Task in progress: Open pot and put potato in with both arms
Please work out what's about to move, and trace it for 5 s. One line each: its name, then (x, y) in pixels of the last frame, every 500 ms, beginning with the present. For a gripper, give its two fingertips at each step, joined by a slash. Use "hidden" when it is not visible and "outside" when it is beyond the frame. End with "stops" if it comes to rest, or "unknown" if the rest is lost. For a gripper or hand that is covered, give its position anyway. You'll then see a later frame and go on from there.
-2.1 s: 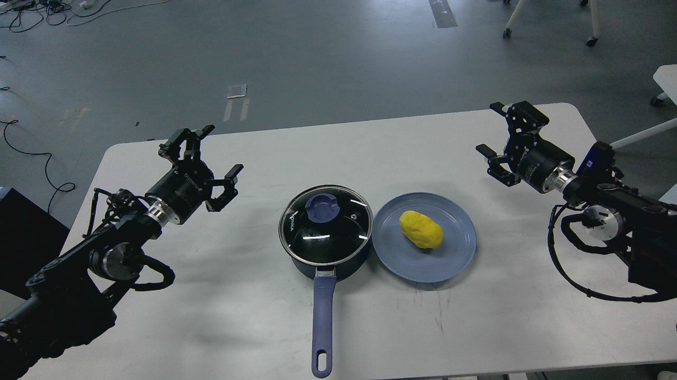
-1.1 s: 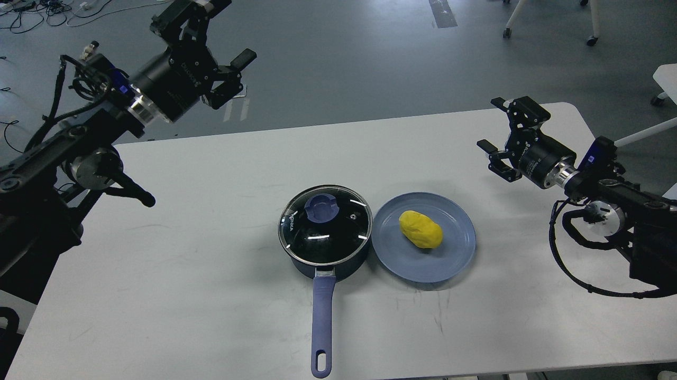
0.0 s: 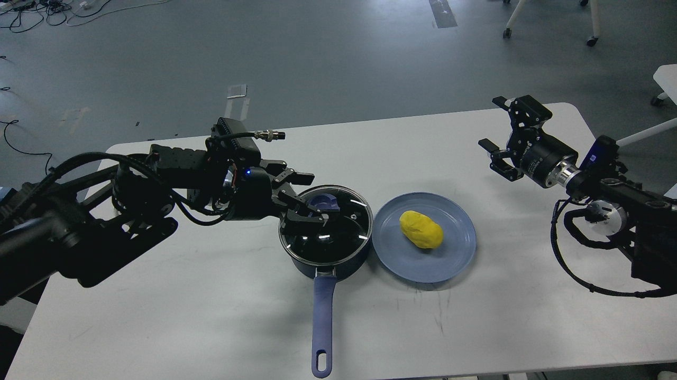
glass lid with blue knob: (326, 225) (326, 225) (326, 225) (326, 224) (310, 217) (218, 196) (195, 237) (192, 248) stops
robot's left gripper: (341, 214)/(318, 181) (335, 224)/(311, 195) (343, 224)/(320, 196) (345, 220)/(330, 201) (342, 201)/(333, 189) (231, 188)/(220, 176) (201, 231)/(188, 222) (201, 241)/(183, 231) (202, 239)/(171, 229) (154, 64)/(159, 103) (159, 97)/(187, 135)
robot's right gripper: (498, 98)/(483, 138) (498, 99)/(483, 139) (498, 99)/(483, 139) (498, 100)/(483, 139) (499, 99)/(484, 138) (499, 99)/(484, 138) (499, 99)/(484, 139) (500, 100)/(485, 139) (505, 98)/(490, 138) (510, 97)/(494, 137) (509, 87)/(497, 128)

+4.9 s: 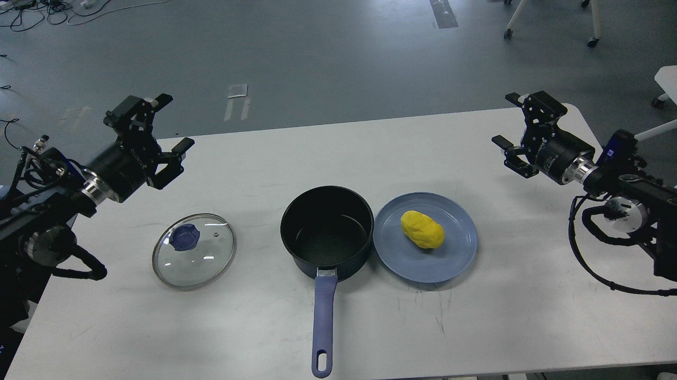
yellow potato: (421, 229) (421, 229) (423, 230) (428, 233) (427, 237) (427, 238) (388, 180) (336, 206) (329, 225) (330, 233) (330, 233)
robot's left gripper: (163, 95)/(188, 135) (158, 92)/(190, 129) (159, 92)/(190, 129) (158, 92)/(189, 129) (157, 91)/(189, 129) (156, 91)/(188, 128) (153, 90)/(185, 127) (152, 89)/(185, 127) (148, 89)/(181, 126) (145, 88)/(178, 126) (161, 103)/(193, 139)
robot's right gripper: (511, 93)/(497, 133) (412, 94)/(437, 108) (385, 224)/(411, 203) (405, 243)/(429, 217) (416, 246)/(439, 219) (422, 249)/(432, 237) (396, 197)/(405, 187) (326, 221)/(343, 204) (319, 225)/(347, 203) (330, 95)/(362, 100) (459, 48)/(450, 91)

